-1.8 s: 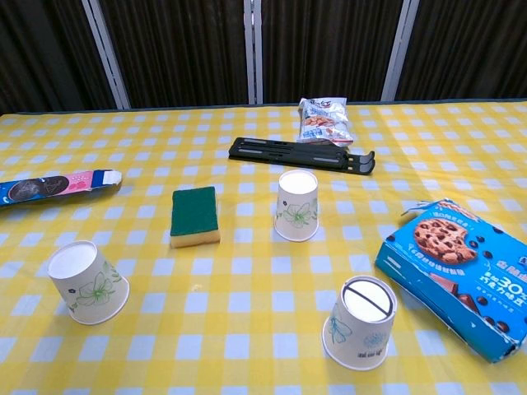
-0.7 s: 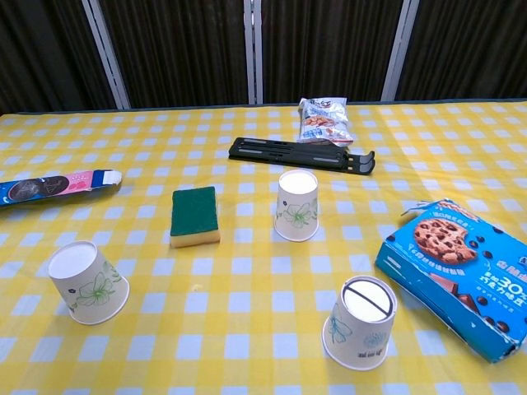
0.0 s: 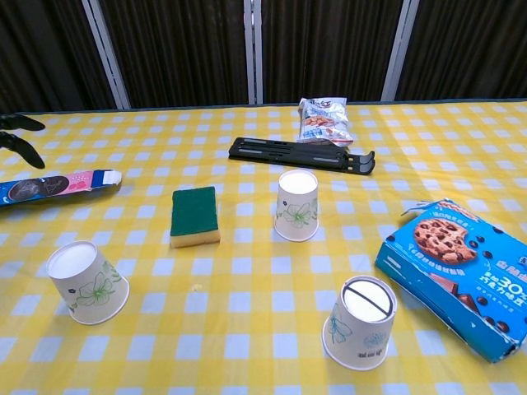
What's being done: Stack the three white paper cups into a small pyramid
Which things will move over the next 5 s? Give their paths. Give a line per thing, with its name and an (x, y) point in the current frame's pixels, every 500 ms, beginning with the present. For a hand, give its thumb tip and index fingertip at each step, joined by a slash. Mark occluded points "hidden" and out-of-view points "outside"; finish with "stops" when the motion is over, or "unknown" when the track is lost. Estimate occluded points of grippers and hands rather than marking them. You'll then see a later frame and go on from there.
white paper cup with green flower: (89, 283) (89, 283) (90, 281) (119, 241) (184, 220) (239, 229) (248, 227) (243, 204) (255, 206) stops
left robot hand: (0, 226)/(42, 166) (37, 276)/(86, 221) (61, 283)/(102, 244) (92, 243)/(129, 204) (160, 220)/(196, 184) (222, 227)/(255, 197) (235, 225)/(263, 198) (230, 203)/(256, 176) (244, 206)/(268, 178) (204, 195)/(243, 131) outside

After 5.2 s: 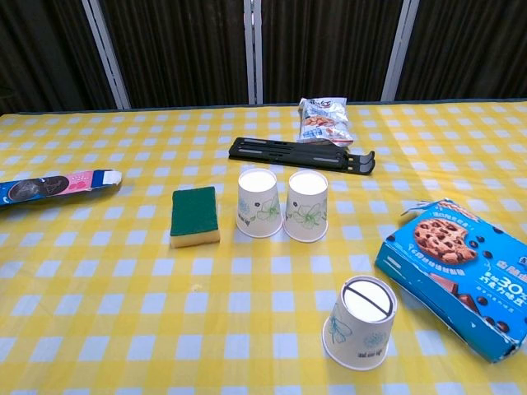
white paper cup with black-marked base: (360, 323) (360, 323) (360, 323) (359, 322) (357, 315) (357, 311) (348, 272) (326, 200) (301, 162) (289, 159) (287, 161)
right robot hand: outside (525, 230)/(469, 147) (428, 310)/(362, 225) (379, 335)/(313, 244) (372, 320)/(320, 252) (374, 321)/(331, 269) (366, 280)/(331, 238) (343, 204)/(311, 165) (311, 160)/(290, 128) (292, 157)/(275, 125) (304, 153)/(276, 90)

